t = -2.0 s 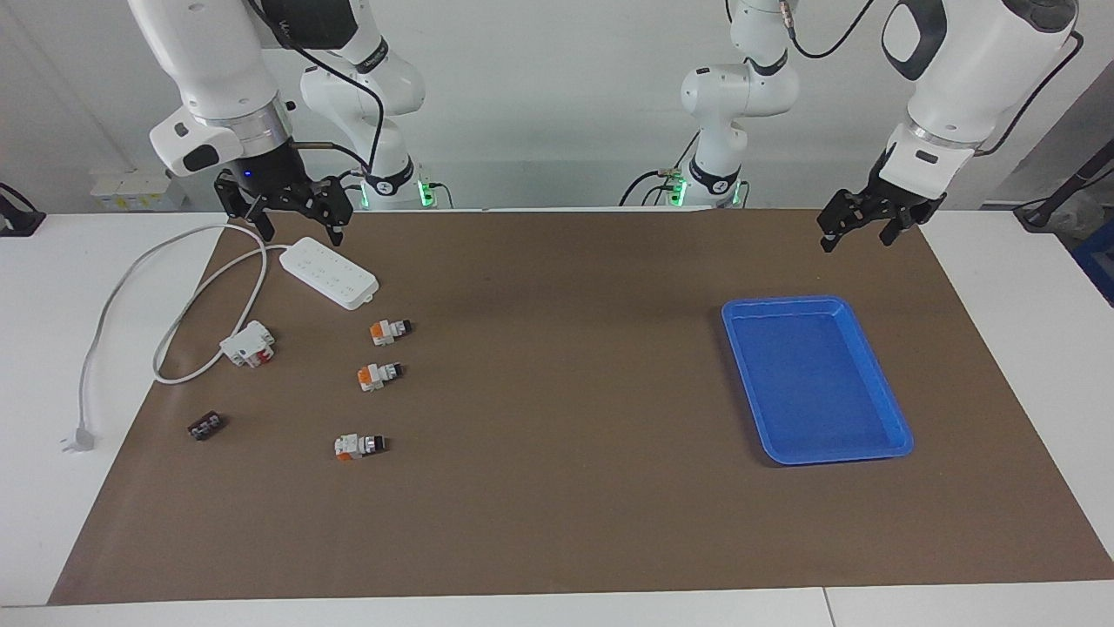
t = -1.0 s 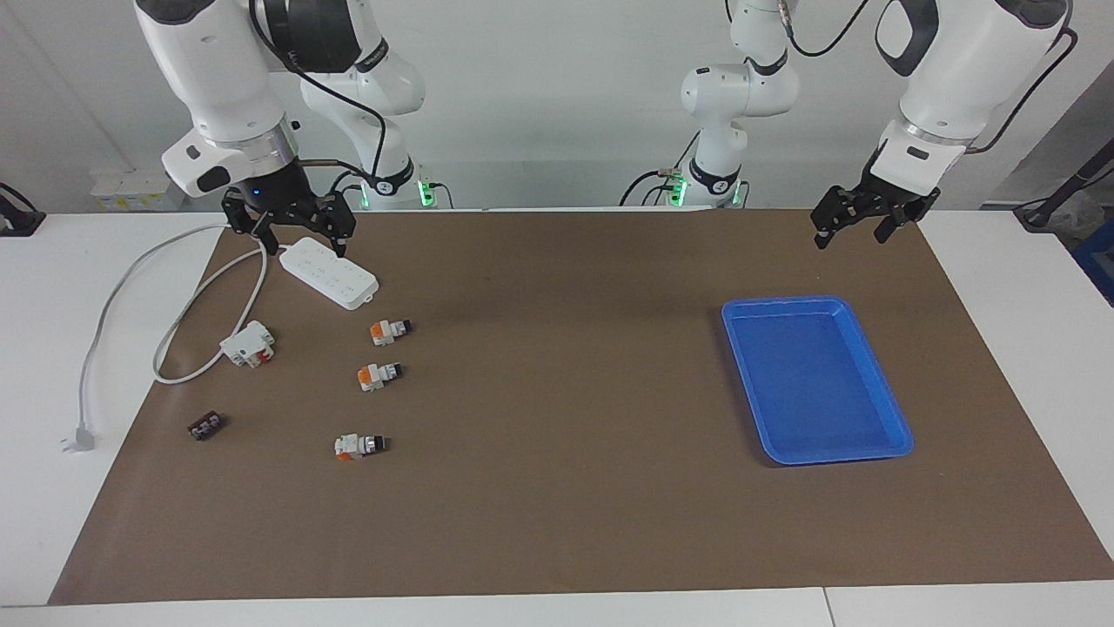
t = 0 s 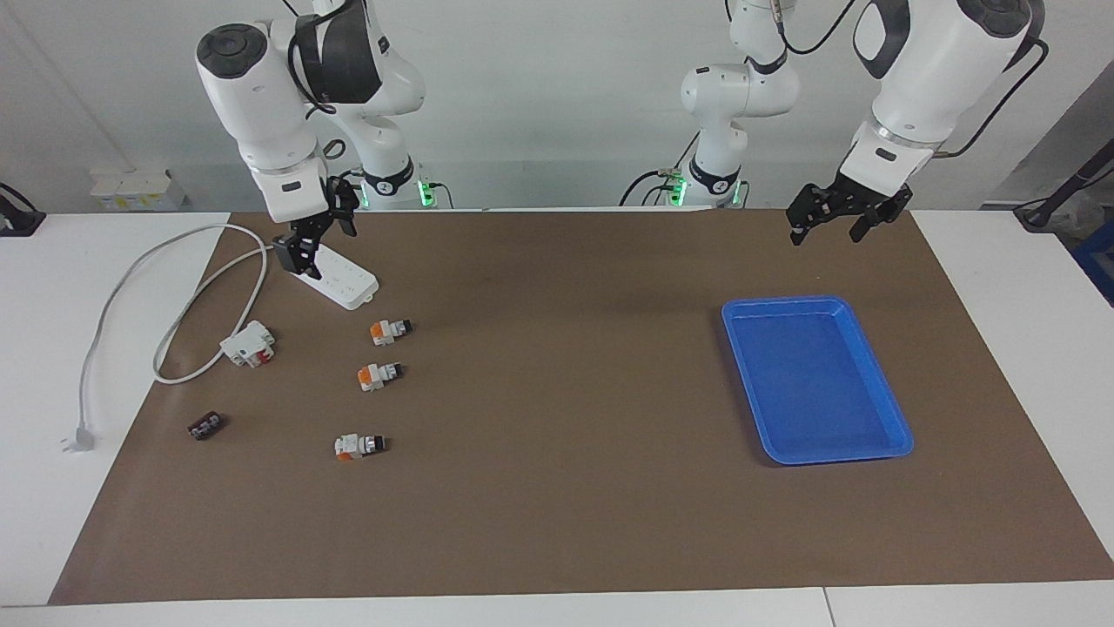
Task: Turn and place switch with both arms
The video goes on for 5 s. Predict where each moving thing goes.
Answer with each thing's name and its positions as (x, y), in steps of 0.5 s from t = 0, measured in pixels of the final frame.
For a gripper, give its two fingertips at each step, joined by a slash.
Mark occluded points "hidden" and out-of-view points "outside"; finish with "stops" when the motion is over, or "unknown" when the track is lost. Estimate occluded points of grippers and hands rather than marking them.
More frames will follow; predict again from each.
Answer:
white and orange switch with black knob: (390, 331) (390, 331) (390, 331) (390, 331) (390, 331) (390, 331) (395, 331) (413, 314) (459, 281) (517, 246) (565, 217)
robot's left gripper: (798, 241)/(853, 237) (788, 240)/(844, 238) (782, 243)/(836, 241) (779, 243)/(833, 242) (778, 243)/(831, 242) (769, 240)/(821, 240) (742, 233)/(791, 237) (717, 225)/(764, 233) (671, 215)/(710, 226) (631, 199)/(655, 206) (609, 197)/(627, 199)
robot's right gripper: (316, 276)/(349, 237) (345, 302)/(353, 261) (373, 327)/(366, 289) (383, 342)/(370, 307) (387, 352)/(375, 319) (390, 352)/(380, 323) (390, 349)/(385, 334) (408, 332)/(405, 317) (456, 293)/(452, 278) (516, 265)/(512, 250) (564, 240)/(560, 225)

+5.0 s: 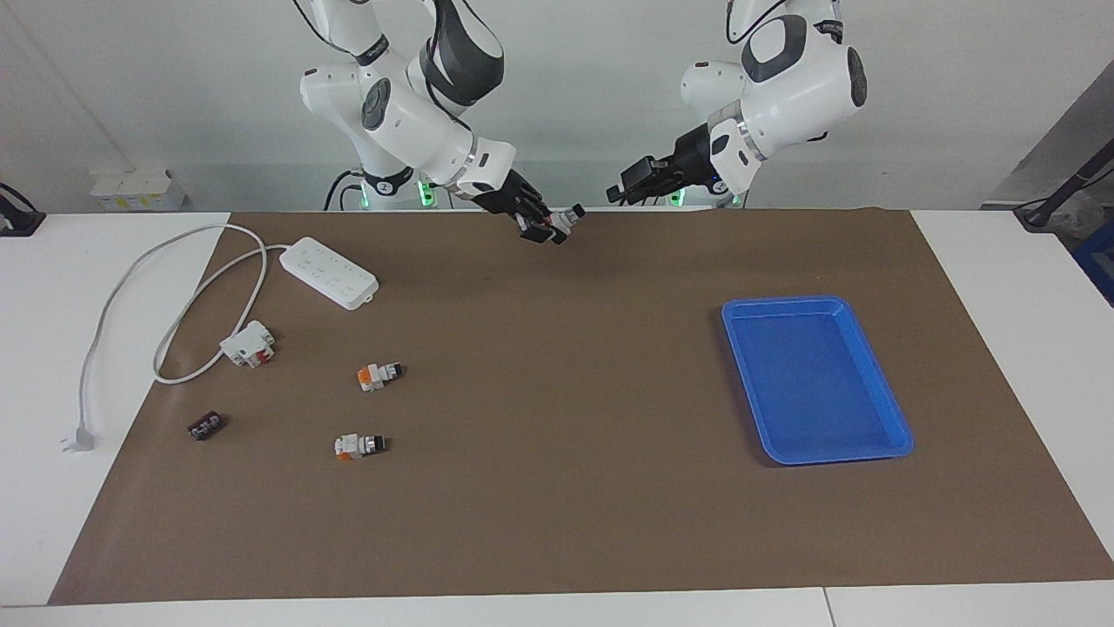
robot's left gripper: (609, 197)/(627, 199) (604, 188)/(619, 188) (606, 198)/(618, 198) (590, 200)/(601, 201) (588, 201)/(598, 202) (592, 201)/(601, 201) (590, 200)/(599, 200) (587, 199)/(595, 200) stops

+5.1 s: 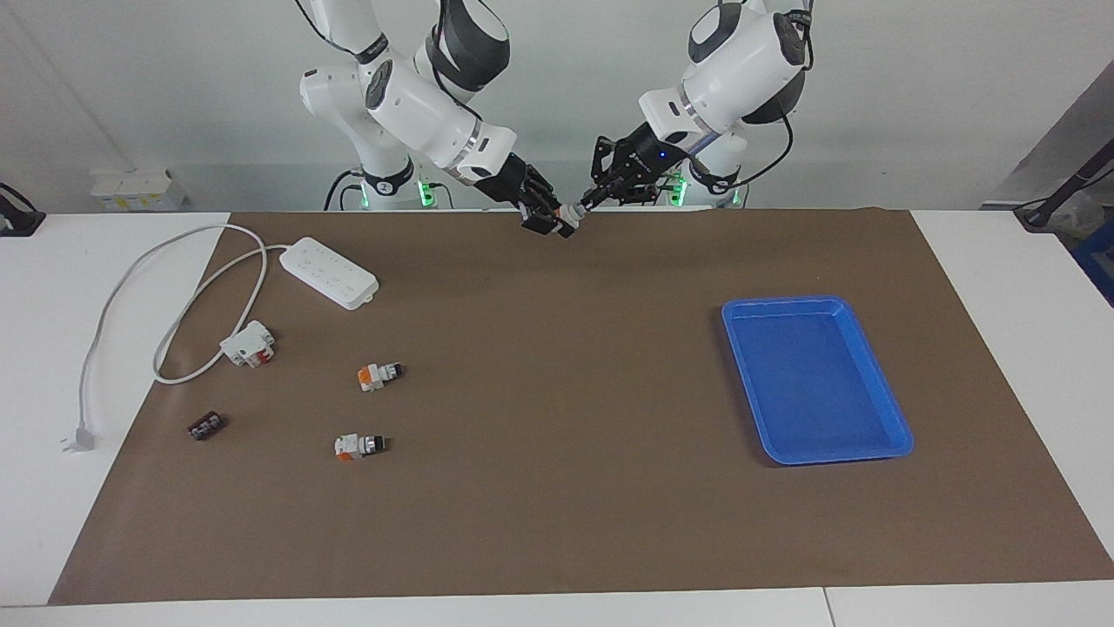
white and orange switch with black knob: (571, 214) (574, 213) (579, 215) (585, 219) (621, 235) (732, 275) (782, 287) (797, 308) (801, 328) stops
robot's left gripper: (585, 200)/(589, 203) (590, 199)/(594, 203) (596, 198)/(600, 203) (603, 202)/(607, 206) (631, 217)/(635, 221) (745, 253)/(751, 255) (802, 260)/(807, 260) (806, 307)/(811, 307) (813, 307)/(838, 309) (839, 294)/(881, 297) (834, 267)/(883, 272)
robot's right gripper: (571, 234)/(569, 219) (574, 233)/(572, 218) (579, 231)/(577, 217) (576, 237)/(575, 216) (549, 249)/(551, 220) (462, 284)/(474, 254) (384, 296)/(406, 259) (360, 294)/(402, 257) (313, 293)/(375, 263) (286, 306)/(354, 293) (274, 264)/(336, 266)

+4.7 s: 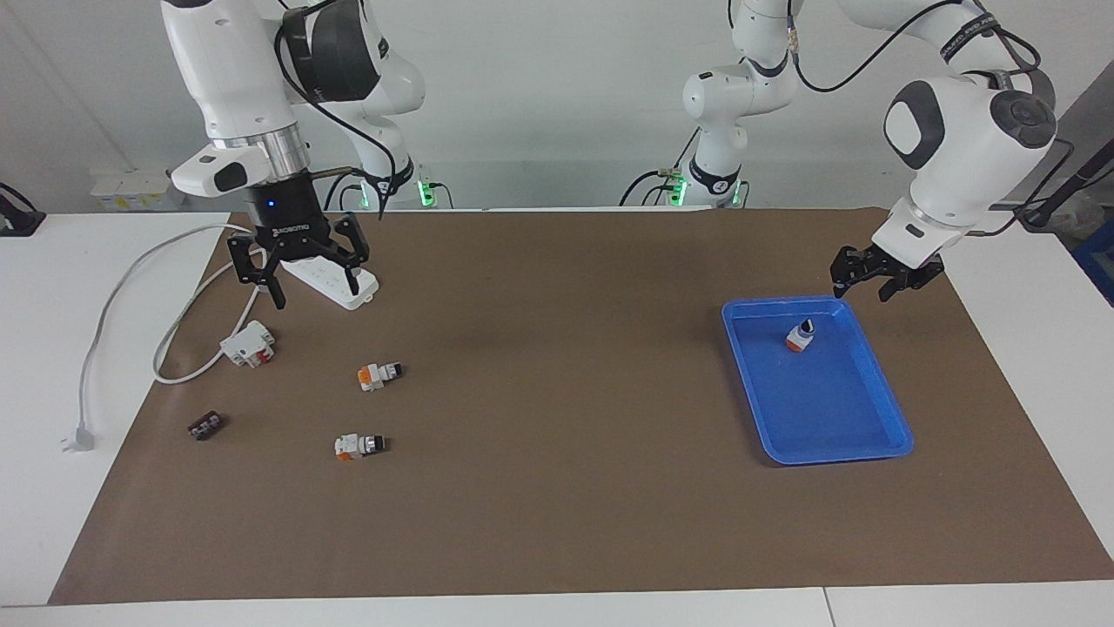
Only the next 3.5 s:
robot's left gripper: (838, 288)/(881, 291) (831, 257)/(890, 263) (828, 255)/(887, 261) stops
robot's right gripper: (280, 299)/(346, 293) (270, 254)/(331, 258) (265, 243)/(326, 249) stops

